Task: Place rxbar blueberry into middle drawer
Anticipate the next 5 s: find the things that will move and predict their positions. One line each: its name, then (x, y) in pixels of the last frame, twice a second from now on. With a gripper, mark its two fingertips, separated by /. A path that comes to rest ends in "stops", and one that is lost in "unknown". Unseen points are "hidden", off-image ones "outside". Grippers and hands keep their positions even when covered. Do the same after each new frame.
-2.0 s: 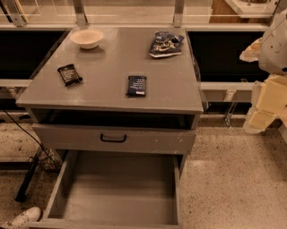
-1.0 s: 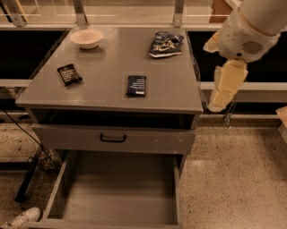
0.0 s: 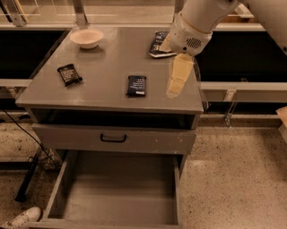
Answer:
robot gripper with yellow fingers: (172, 95)/(161, 49) (164, 94)/(156, 50) (156, 93)/(150, 51) (150, 92)/(146, 52) (148, 91)/(144, 53) (145, 97)/(141, 60) (142, 101)/(139, 66) (138, 102)/(135, 70) (137, 101)/(134, 72) (135, 99)/(133, 75) (134, 95)/(132, 78)

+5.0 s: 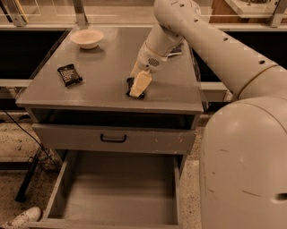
dark blue rxbar blueberry bar: (136, 88) (136, 88) (138, 86) (141, 82) (145, 74) (150, 75) (149, 85) (153, 100) (152, 104) (157, 114) (162, 132)
robot gripper with yellow fingers: (134, 95)/(132, 78) (134, 95)/(132, 78) (136, 93)/(133, 76) (139, 90)/(136, 71) (143, 85)/(139, 62) (149, 87)/(143, 61) (149, 97)/(141, 71) (154, 113)/(143, 87) (154, 118)/(142, 91) (158, 128)/(147, 100) (163, 146)/(151, 117)

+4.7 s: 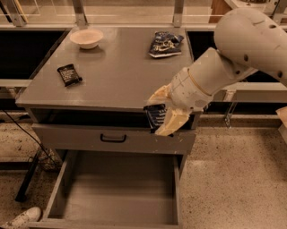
dark blue rxbar blueberry bar: (159, 119) (163, 138) (161, 146) (154, 148) (148, 149) (151, 155) (153, 157) (152, 159) (149, 168) (148, 176) (147, 178)
robot gripper with yellow fingers: (160, 133)/(149, 105) (165, 152)/(153, 123) (161, 160)/(150, 131) (154, 161)/(144, 133) (149, 161)/(139, 135) (150, 168)/(143, 142) (151, 170)/(145, 144) (150, 172)/(144, 146) (148, 180)/(142, 155) (146, 187)/(141, 163) (145, 189)/(140, 165)

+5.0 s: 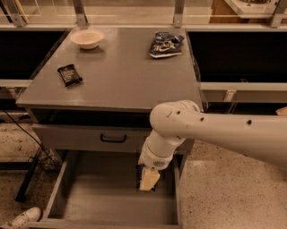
dark blue rxbar blueberry bar: (147, 178) (143, 179) (142, 182) (144, 187) (144, 188) (142, 195) (142, 200) (142, 204) (140, 208) (140, 208) (139, 210)
robot gripper with yellow fingers: (145, 189)/(140, 165) (140, 189)/(137, 168) (140, 192)/(136, 171) (141, 197)/(138, 175) (143, 199)/(139, 177) (140, 204)/(138, 185) (140, 209)/(139, 190) (140, 213)/(139, 195) (138, 216)/(138, 199) (137, 217)/(137, 199) (136, 218)/(136, 201)

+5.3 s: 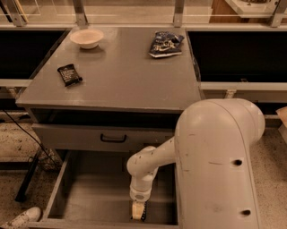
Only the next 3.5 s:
dark blue rxbar blueberry bar: (139, 210) (139, 212) (140, 217) stops
robot gripper with yellow fingers: (136, 218)/(136, 201) (136, 221)/(136, 199) (136, 227)/(137, 194) (138, 227)/(139, 192) (147, 225)/(148, 189) (159, 223)/(160, 186) (179, 220)/(182, 182) (207, 217)/(215, 182)

